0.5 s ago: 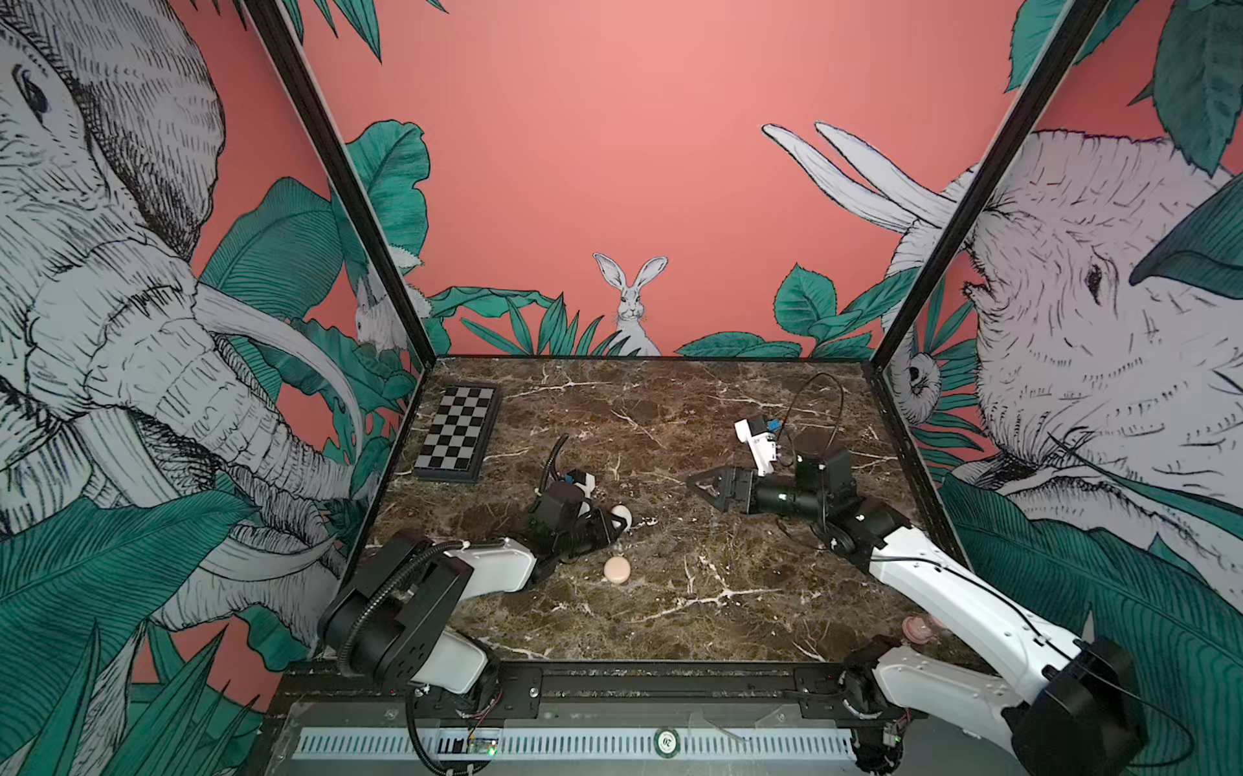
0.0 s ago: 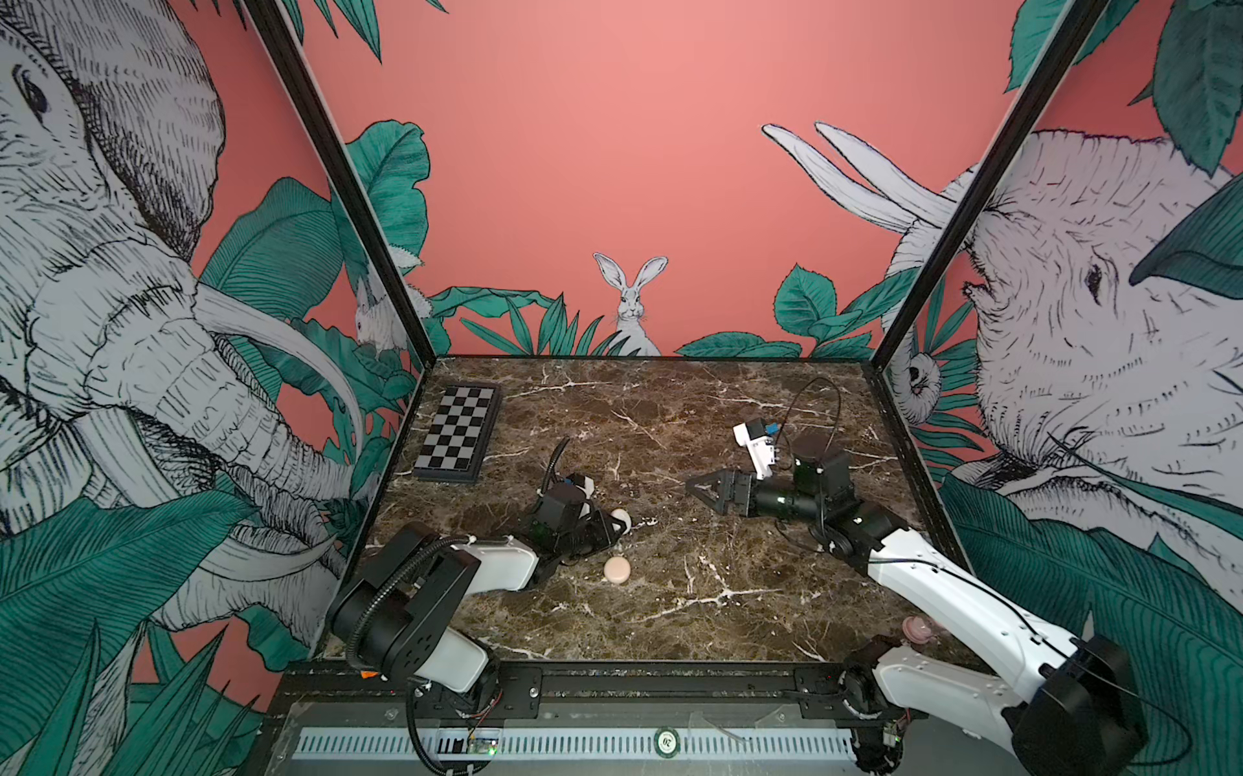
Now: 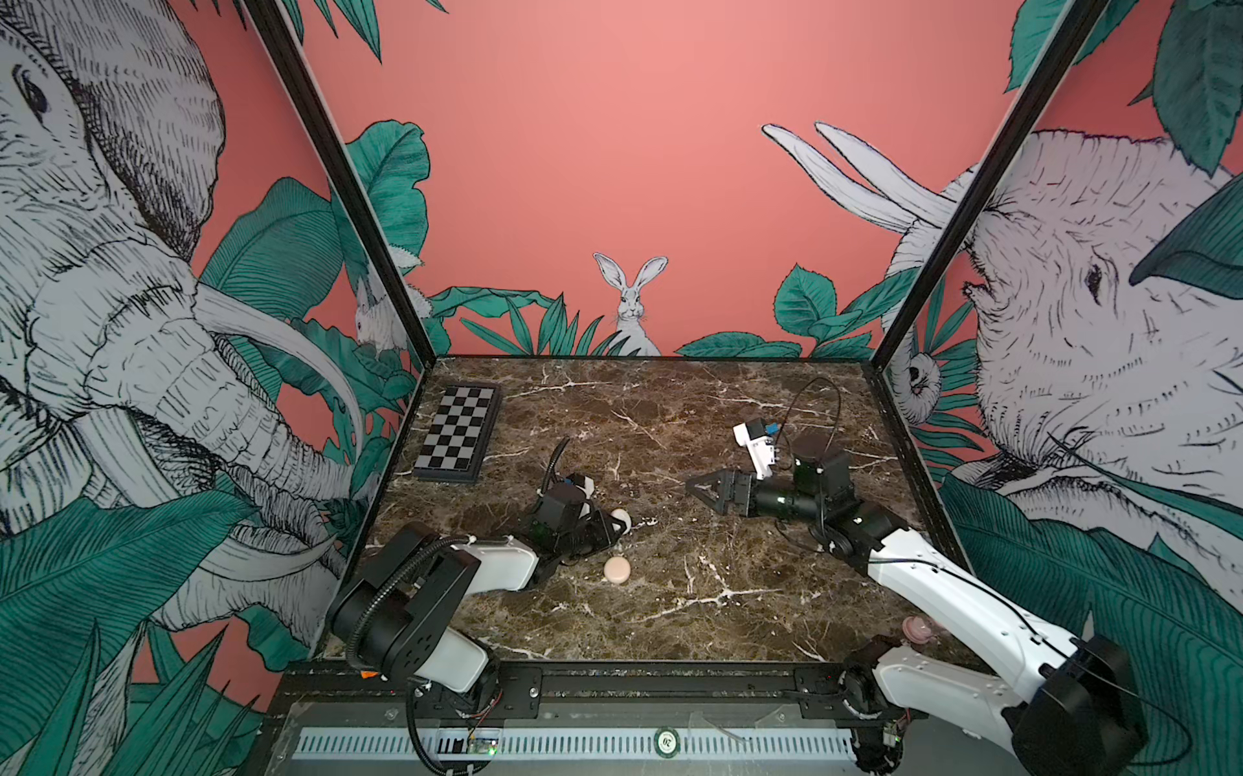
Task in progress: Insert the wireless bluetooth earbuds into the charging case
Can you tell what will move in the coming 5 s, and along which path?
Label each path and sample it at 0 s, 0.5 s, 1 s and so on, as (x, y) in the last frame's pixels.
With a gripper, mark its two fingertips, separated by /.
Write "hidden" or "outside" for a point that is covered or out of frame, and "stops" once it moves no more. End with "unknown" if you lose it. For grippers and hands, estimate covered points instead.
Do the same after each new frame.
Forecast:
robot's left gripper: (618, 529)/(624, 527) (615, 533)/(624, 529) (608, 536)/(622, 531) (596, 522)/(627, 514) (535, 476)/(586, 478) (470, 469)/(527, 470) (452, 466)/(506, 464) (448, 466)/(499, 463) (458, 466)/(507, 465) (472, 461)/(518, 462) (476, 460)/(522, 461)
robot's right gripper: (688, 488)/(707, 490) (687, 489)/(707, 490) (686, 491)/(706, 492) (691, 487)/(710, 485) (733, 467)/(765, 459) (782, 464)/(835, 461) (806, 455)/(857, 457) stops

